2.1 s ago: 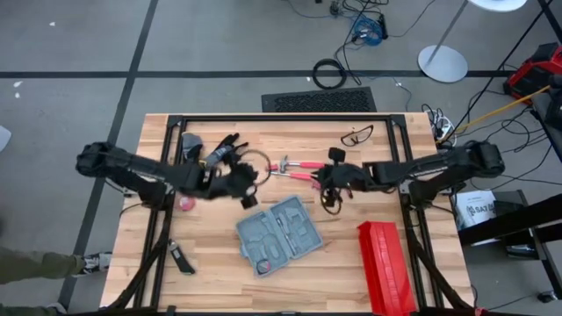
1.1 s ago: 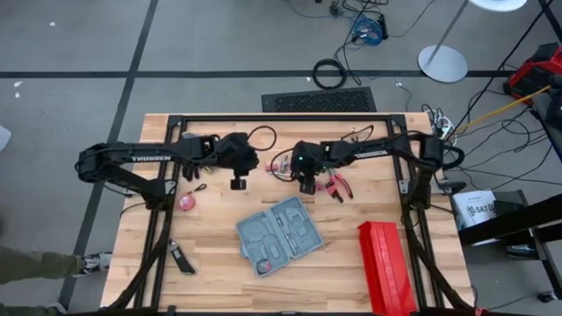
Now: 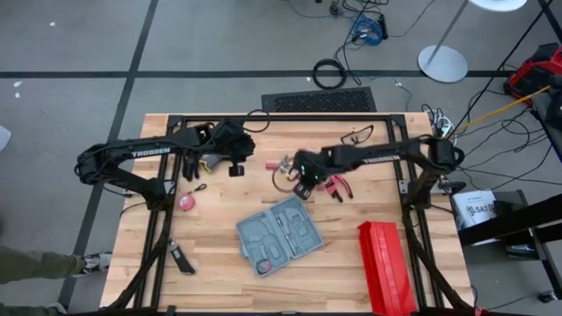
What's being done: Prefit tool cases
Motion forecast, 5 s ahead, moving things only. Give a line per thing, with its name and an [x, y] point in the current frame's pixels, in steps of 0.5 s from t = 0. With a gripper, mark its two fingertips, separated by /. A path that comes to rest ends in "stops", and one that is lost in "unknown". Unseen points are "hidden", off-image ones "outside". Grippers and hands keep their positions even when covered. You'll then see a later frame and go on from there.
pink-handled screwdriver: [303, 181] [302, 206] [304, 223] [305, 223] [305, 223] [305, 223] [306, 223] [306, 223] [311, 226] stops
robot's right gripper: [302, 184]/[304, 181] [304, 214]/[308, 212] [306, 228]/[310, 226] [308, 227]/[311, 225] [305, 228]/[314, 225] [309, 223]/[312, 222] [292, 208]/[292, 208] [299, 215]/[299, 215] [305, 221]/[305, 221] [306, 216]/[306, 216] [303, 213]/[303, 213]

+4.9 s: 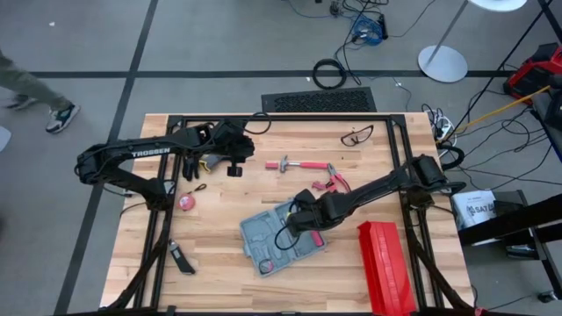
robot's right gripper: [303, 213]/[303, 213] [310, 221]/[310, 221] [311, 227]/[311, 227] [309, 223]/[309, 223] [315, 225]/[315, 225] [316, 225]/[316, 225] [311, 221]/[311, 221] [306, 220]/[306, 220] [310, 209]/[310, 209] [309, 208]/[309, 208] [312, 219]/[312, 219]

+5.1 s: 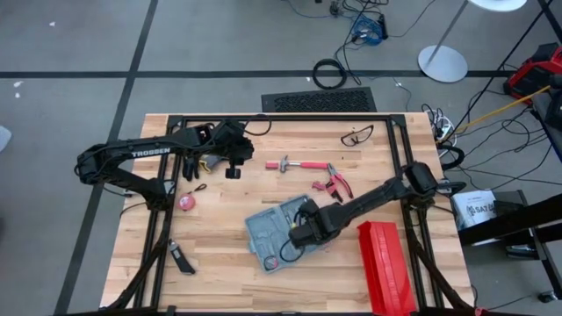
robot's left gripper: [251, 151]/[251, 157] [251, 151]/[250, 157] [247, 134]/[247, 141] [262, 150]/[261, 156] stops
robot's right gripper: [314, 224]/[314, 224] [316, 214]/[316, 214] [341, 180]/[341, 180] [314, 205]/[314, 205] [309, 204]/[309, 204] [309, 211]/[309, 211] [306, 210]/[306, 210] [307, 217]/[307, 217] [307, 215]/[307, 215] [308, 216]/[308, 216] [305, 209]/[305, 209]

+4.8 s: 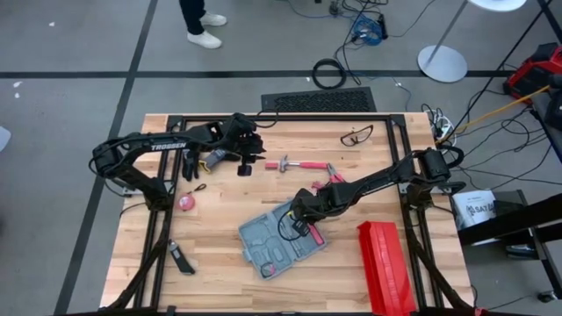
gray plastic tool case: [282, 238] [293, 226] [293, 226] [294, 226] [294, 226] [292, 226] [291, 227] [287, 228] [287, 228] [291, 223] [294, 219]
pink-handled screwdriver: [311, 226] [323, 219] [324, 219] [324, 219] [325, 219] [323, 219] [322, 219] [319, 220] [319, 220] hidden hidden
robot's left gripper: [265, 152]/[264, 158] [265, 153]/[264, 159] [264, 153]/[264, 159] [265, 153]/[264, 159] [264, 153]/[264, 159] [264, 153]/[264, 159] [264, 154]/[264, 159] [266, 167]/[265, 172] [278, 198]/[275, 203] stops
robot's right gripper: [306, 217]/[306, 217] [310, 209]/[310, 209] [322, 219]/[322, 219] [321, 221]/[321, 221] [323, 215]/[323, 215] [318, 221]/[318, 221] [323, 216]/[323, 216] [318, 219]/[318, 219] [317, 219]/[317, 219] [316, 219]/[316, 219] [329, 204]/[329, 204]

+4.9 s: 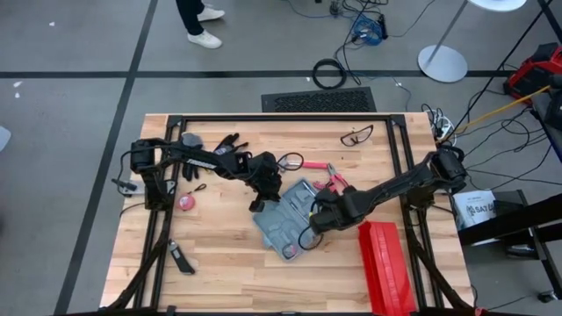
gray plastic tool case: [294, 219] [294, 219] [294, 219] [294, 219] [294, 219] [292, 221] [290, 223] [286, 225] [283, 227] stops
pink-handled screwdriver: hidden [319, 203] [319, 203] [319, 203] [319, 203] [316, 203] [314, 204] [311, 206] [307, 208] stops
robot's left gripper: [279, 199]/[278, 201] [278, 200]/[277, 202] [278, 200]/[277, 202] [278, 200]/[277, 202] [278, 200]/[277, 202] [276, 204]/[275, 206] [273, 185]/[272, 187] [261, 182]/[260, 184] [255, 148]/[255, 150] [246, 143]/[247, 148] [249, 147]/[250, 152]
robot's right gripper: [328, 208]/[328, 208] [320, 197]/[320, 197] [314, 195]/[314, 195] [313, 197]/[313, 197] [307, 192]/[307, 192] [322, 191]/[322, 191] [318, 205]/[318, 205] [324, 192]/[324, 192] [324, 157]/[327, 153] [307, 162]/[310, 153] [311, 170]/[312, 163]

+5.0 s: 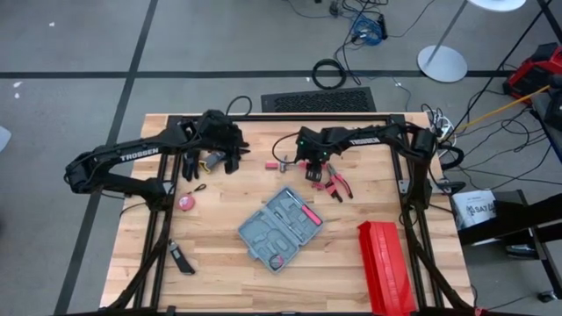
pink-handled hammer: [303, 165] [303, 164] [297, 165] [296, 168] [296, 169] [297, 168] [305, 175] [309, 180] [309, 181] [309, 179] [299, 199]
robot's right gripper: [311, 170]/[312, 163] [308, 167]/[309, 164] [303, 159]/[303, 159] [298, 169]/[302, 162] [291, 172]/[295, 165] [295, 174]/[296, 172] [298, 163]/[298, 163] [304, 169]/[304, 168] [305, 184]/[308, 175] [307, 186]/[308, 183] [297, 203]/[299, 200]

